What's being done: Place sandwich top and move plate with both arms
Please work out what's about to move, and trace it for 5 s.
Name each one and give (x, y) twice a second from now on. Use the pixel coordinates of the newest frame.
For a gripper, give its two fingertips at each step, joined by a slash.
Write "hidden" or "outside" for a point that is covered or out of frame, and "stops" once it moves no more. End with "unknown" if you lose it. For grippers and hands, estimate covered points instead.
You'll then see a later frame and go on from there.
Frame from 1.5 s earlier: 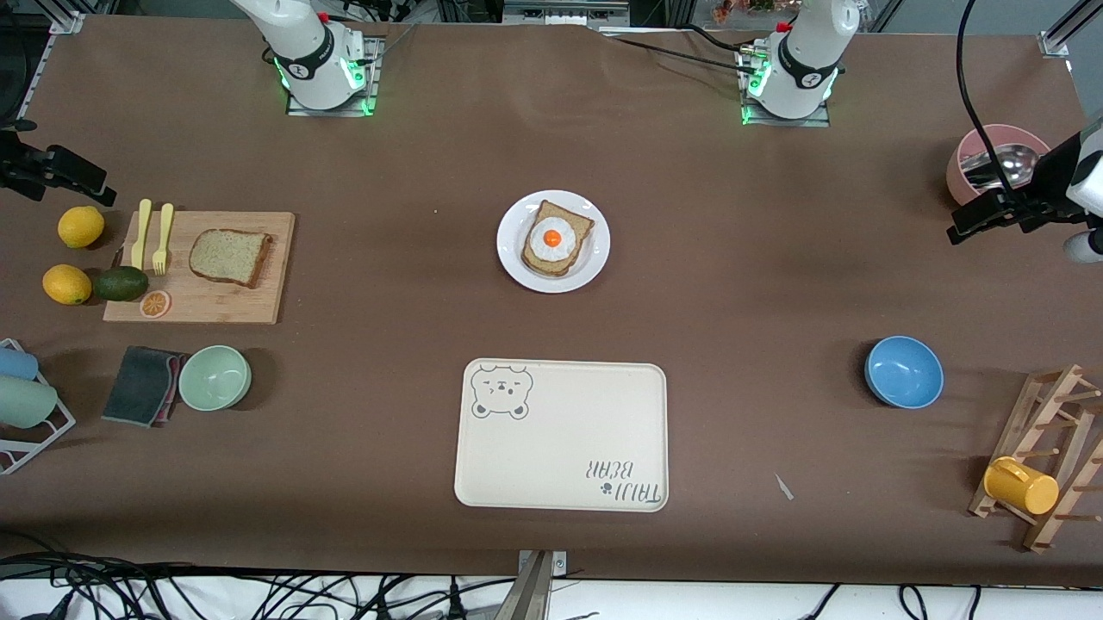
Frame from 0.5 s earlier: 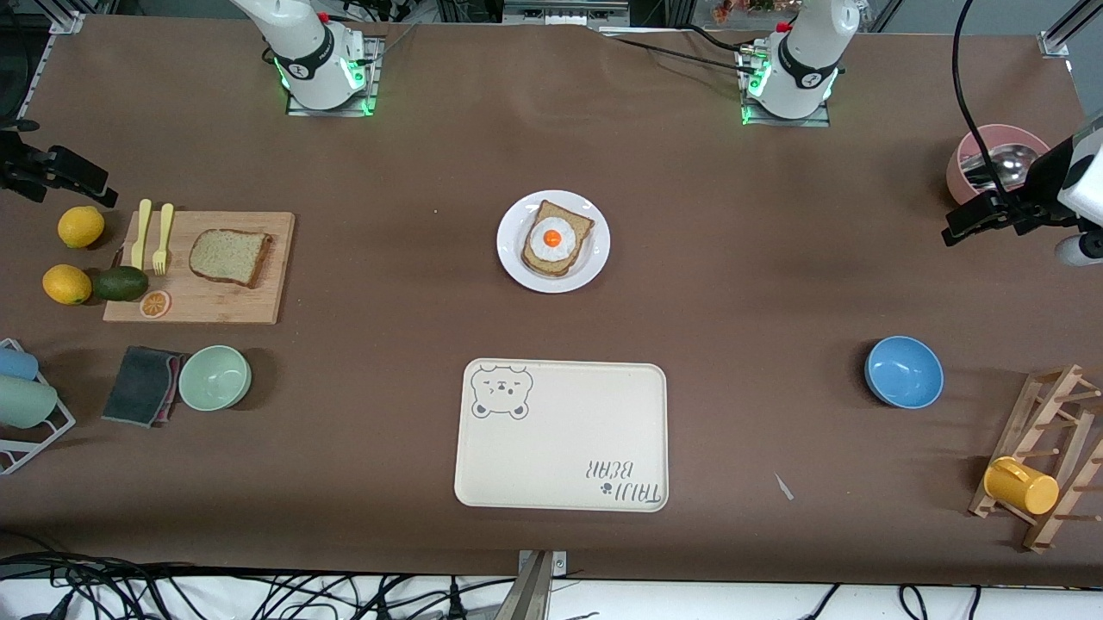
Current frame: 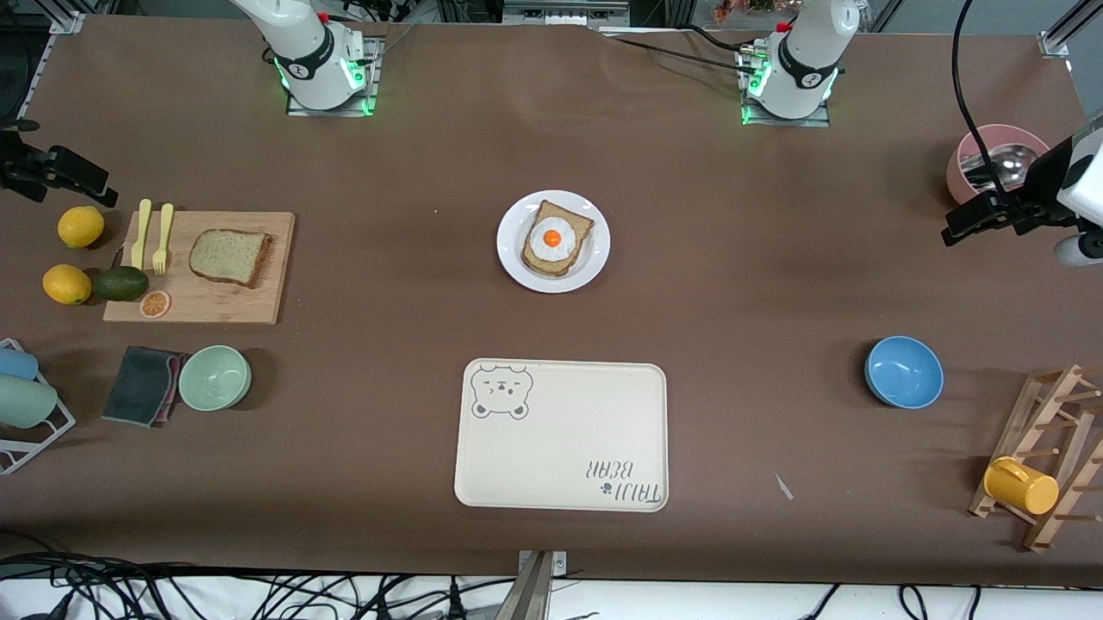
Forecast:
robot's right gripper: (46, 196)/(112, 201) (46, 196)/(112, 201) (46, 196)/(111, 201) (72, 212)/(135, 216) (146, 249)/(202, 260) (199, 265)/(243, 278) (232, 264)/(264, 275) (240, 263)/(265, 270) (245, 259)/(262, 265) (252, 262)/(254, 262) (248, 262)/(249, 262)

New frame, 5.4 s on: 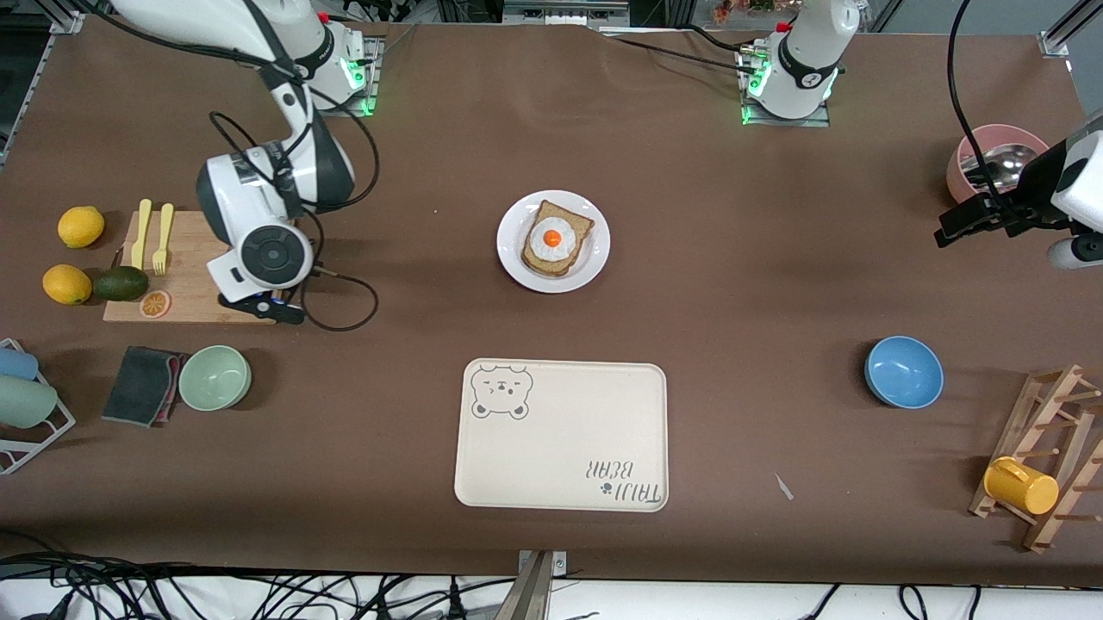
plain bread slice: hidden (426, 239) (473, 237) (532, 238) (543, 243) stops
robot's left gripper: (939, 240)/(1004, 231) (939, 240)/(1003, 231) (941, 240)/(1005, 231) (940, 240)/(1004, 231) (913, 248)/(974, 238) (863, 252)/(914, 246) (816, 255)/(861, 254) (757, 242)/(787, 252) (715, 248)/(737, 261) (656, 256)/(676, 268) (620, 254)/(638, 267)
robot's right gripper: (280, 259)/(282, 260) (393, 245)/(395, 245) (493, 220)/(495, 220) (563, 232)/(564, 232) (560, 234)/(581, 238) (530, 249)/(579, 254) (398, 289)/(455, 288) (283, 291)/(341, 285) (191, 300)/(248, 296) (107, 240)/(170, 237) (70, 204)/(137, 208)

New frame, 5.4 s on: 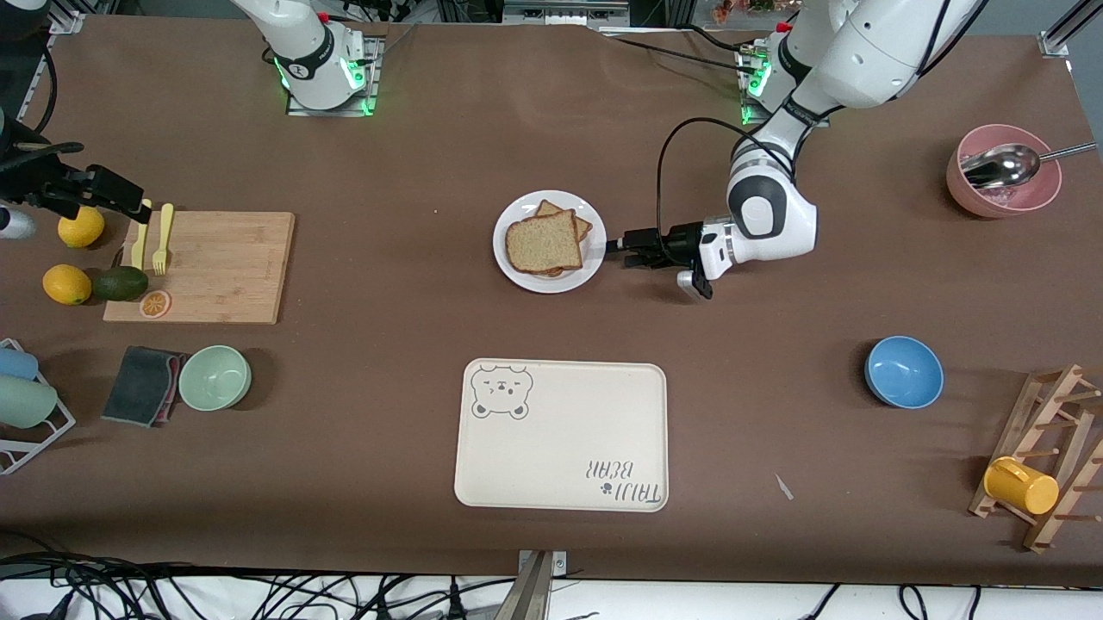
plain bread slice: (543, 243) (543, 243) (543, 243) (543, 243) (543, 243) (543, 246) (546, 261) (547, 283) (554, 337) (575, 402) (583, 450)
white plate: (550, 241) (550, 241) (550, 241) (550, 241) (550, 241) (548, 243) (550, 256) (549, 278) (554, 329) (574, 392) (581, 439)
toast with fried egg: (553, 239) (553, 239) (553, 239) (553, 239) (553, 239) (552, 239) (553, 253) (553, 274) (557, 323) (575, 385) (582, 431)
robot's left gripper: (606, 248)/(623, 262) (590, 242)/(607, 255) (588, 243)/(600, 253) (590, 245)/(597, 251) (592, 247)/(594, 250) (593, 248)/(593, 249) (594, 252)/(595, 253) (596, 277)/(597, 278) (604, 324)/(605, 324) (626, 384)/(626, 384) (629, 423)/(630, 423)

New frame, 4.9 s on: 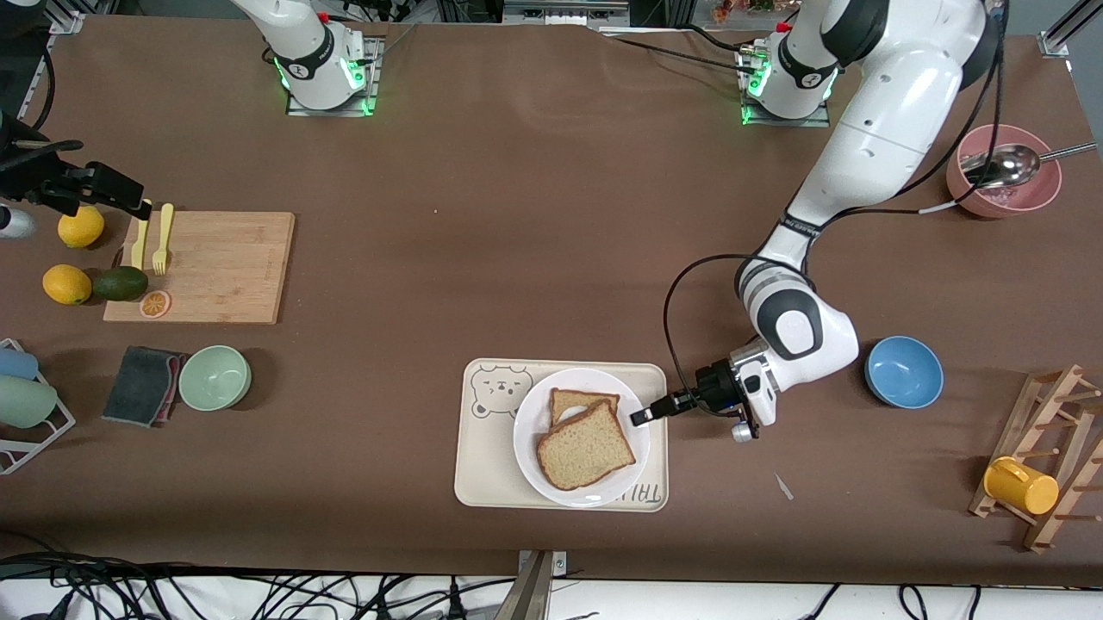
robot's left gripper: (630, 421)/(631, 421) (624, 429)/(624, 429) (623, 431)/(626, 430) (626, 433)/(633, 431) (633, 430)/(646, 429) (654, 406)/(677, 406) (731, 379)/(770, 378) (843, 331)/(894, 329) (924, 284)/(991, 278) (966, 225)/(1040, 215) (958, 218)/(1030, 208)

